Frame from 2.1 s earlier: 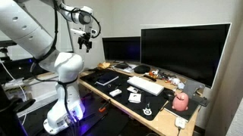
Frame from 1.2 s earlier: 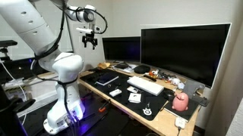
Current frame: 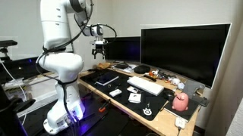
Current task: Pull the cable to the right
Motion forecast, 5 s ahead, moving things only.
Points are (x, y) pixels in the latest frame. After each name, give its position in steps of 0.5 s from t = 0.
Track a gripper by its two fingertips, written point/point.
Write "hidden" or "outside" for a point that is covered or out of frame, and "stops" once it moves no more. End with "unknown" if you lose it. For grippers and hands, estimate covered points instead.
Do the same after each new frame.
gripper: (103, 59)/(95, 59) (103, 62)/(96, 62) (103, 62)/(96, 62) (104, 66)/(96, 67) (106, 68)/(99, 70) (105, 69)/(98, 70) (105, 70)/(99, 71) (103, 72)/(101, 72) (101, 71)/(101, 71) (101, 68)/(100, 68) (102, 65)/(102, 65)

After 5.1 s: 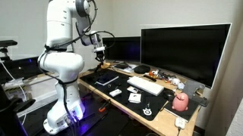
black cable: (98, 68) (102, 66) (107, 65) (113, 64) (116, 64) (113, 67) (111, 68) (111, 67) (113, 67) (109, 71) (99, 75)
gripper: (103, 65)/(103, 65) (106, 62)/(106, 62) (112, 61)/(111, 61) (117, 61)/(116, 61) (120, 61)/(119, 61) (116, 64)/(116, 64) (113, 67)/(112, 67) (113, 62)/(113, 62) (116, 61)/(116, 61) (114, 70)/(114, 70) (107, 72)/(106, 72)

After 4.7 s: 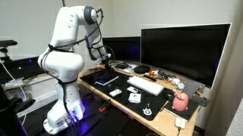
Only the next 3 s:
black cable: (104, 74) (94, 76) stops
gripper: (111, 72)/(111, 72) (104, 72)/(104, 72) (103, 73)/(103, 73) (105, 71)/(102, 71) (104, 67)/(100, 66) (100, 65)/(96, 65) (95, 64)/(89, 64)

